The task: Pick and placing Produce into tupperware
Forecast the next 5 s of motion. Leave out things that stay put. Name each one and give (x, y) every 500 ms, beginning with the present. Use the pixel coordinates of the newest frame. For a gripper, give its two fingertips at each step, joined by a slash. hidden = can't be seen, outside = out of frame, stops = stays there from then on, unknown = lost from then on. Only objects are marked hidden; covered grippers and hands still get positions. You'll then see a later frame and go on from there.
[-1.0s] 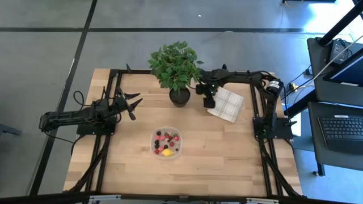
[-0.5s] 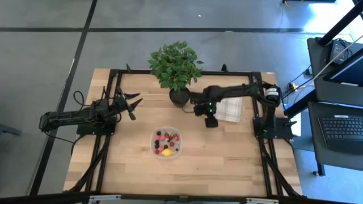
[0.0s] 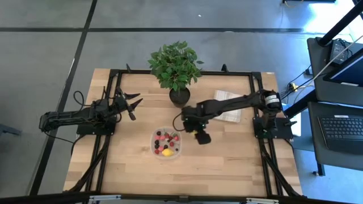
yellow lemon: (193, 130) (171, 131) (171, 141) (171, 143) (172, 144) stops
robot's right gripper: (196, 139)/(194, 132) (171, 138)/(167, 130) (168, 143)/(164, 135) (166, 142)/(164, 138) (178, 130)/(176, 126) (203, 117)/(203, 112) (219, 112)/(219, 107) (224, 111)/(225, 107) (229, 105)/(230, 101) stops

